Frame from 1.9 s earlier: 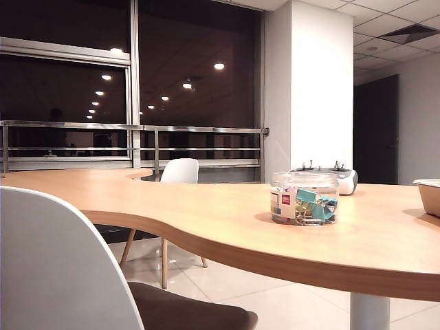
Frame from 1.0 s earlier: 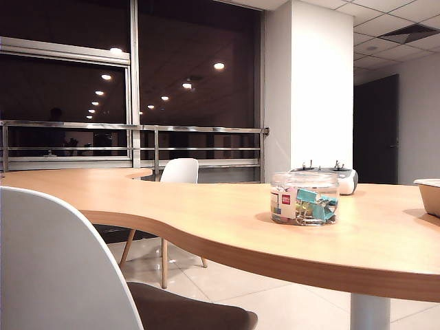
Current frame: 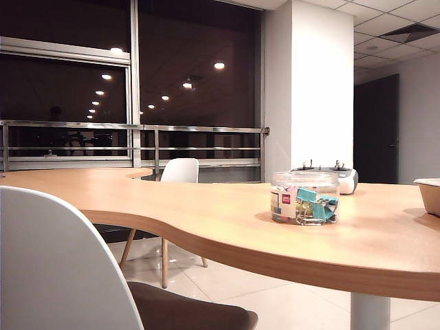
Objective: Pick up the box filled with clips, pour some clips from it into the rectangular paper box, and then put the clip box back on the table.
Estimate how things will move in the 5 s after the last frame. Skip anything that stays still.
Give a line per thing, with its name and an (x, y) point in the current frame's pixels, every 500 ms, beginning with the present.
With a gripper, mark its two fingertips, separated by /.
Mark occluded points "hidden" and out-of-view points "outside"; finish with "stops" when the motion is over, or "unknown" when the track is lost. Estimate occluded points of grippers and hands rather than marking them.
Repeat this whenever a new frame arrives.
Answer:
brown rectangular paper box: (433, 197) (433, 197) (433, 197) (433, 197) (433, 197) (432, 197) (427, 198) (414, 200) (400, 203) (396, 204) (396, 204)
robot's left gripper: outside outside outside (148, 12)/(154, 6) (150, 11)/(155, 6) (150, 9)/(155, 5) (150, 9)/(155, 5) (150, 9)/(155, 5) (150, 10)/(155, 5) (177, 23)/(179, 21) (228, 74)/(231, 72)
robot's right gripper: outside outside outside outside outside outside outside outside (402, 207)/(418, 211) (408, 112)/(409, 112) (415, 37)/(415, 37)

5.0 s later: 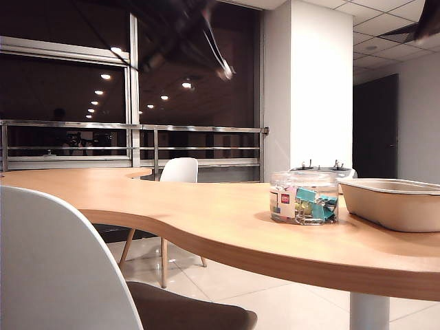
clear plastic jar of binder clips: (305, 199) (305, 199) (303, 199) (295, 200) (287, 200) (280, 201) (290, 188) (293, 166) (312, 130) (337, 117) (377, 133)
robot's left gripper: (228, 74)/(231, 72) (265, 173)/(296, 157) (258, 192)/(288, 182) (252, 198)/(283, 190) (248, 195)/(272, 190) (255, 201)/(269, 199) (263, 202)/(268, 201) (263, 193)/(267, 192) (272, 134)/(276, 133) (311, 119)/(315, 119) (344, 131)/(347, 131)
robot's right gripper: (415, 38)/(415, 38) (412, 24)/(413, 24) (412, 24)/(412, 24) (412, 24)/(412, 24) (412, 23)/(412, 23) (412, 23)/(412, 23) (412, 23)/(412, 23) (412, 23)/(412, 23) (412, 23)/(412, 23) (413, 20)/(413, 20) (421, 0)/(421, 0)

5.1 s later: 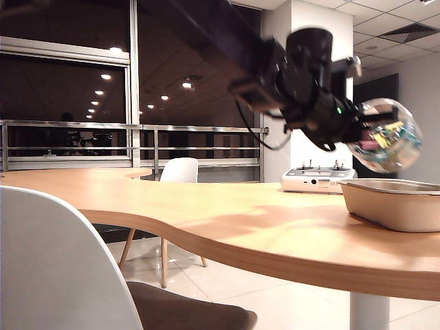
clear plastic jar of binder clips: (384, 135) (386, 126) (384, 128) (390, 143) (391, 144) (399, 119) (396, 136) (370, 137) (366, 141) (373, 137) (379, 114)
robot's left gripper: (353, 135)/(357, 135) (362, 121)/(366, 122) (357, 115)/(360, 116) (371, 113)/(374, 115) (376, 117)/(379, 119) (366, 118)/(369, 117) (364, 138)/(368, 136) (352, 121)/(354, 124) (354, 100)/(355, 103) (366, 122)/(367, 125) (354, 135)/(358, 135)
robot's right gripper: (421, 0)/(421, 0) (422, 0)/(422, 0) (422, 3)/(423, 3) (422, 3)/(423, 3) (423, 4)/(423, 4) (423, 5)/(423, 5) (423, 5)/(423, 5) (423, 5)/(423, 6) (423, 6)/(423, 6) (423, 5)/(423, 6) (424, 9)/(424, 9)

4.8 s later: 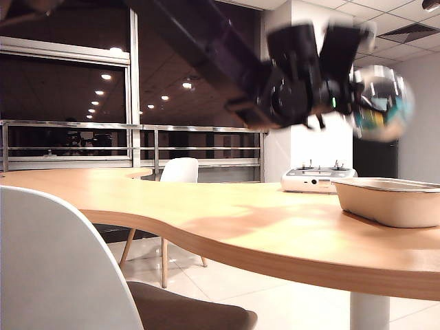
clear plastic jar of binder clips: (378, 104) (379, 133) (382, 141) (382, 145) (373, 126) (371, 152) (360, 109) (286, 122) (265, 165) (264, 199) (264, 199)
robot's left gripper: (352, 91)/(355, 93) (349, 141)/(353, 140) (353, 119)/(356, 122) (377, 114)/(379, 117) (357, 94)/(360, 96) (368, 127)/(369, 130) (345, 94)/(348, 96) (271, 111)/(274, 111) (240, 191)/(258, 192) (246, 138)/(248, 138) outside
robot's right gripper: (423, 8)/(424, 8) (424, 10)/(425, 10) (424, 10)/(425, 10) (424, 10)/(424, 10) (424, 10)/(424, 10) (424, 10)/(424, 10) (424, 10)/(424, 10) (424, 10)/(425, 10) (426, 13)/(426, 13) (426, 13)/(426, 13) outside

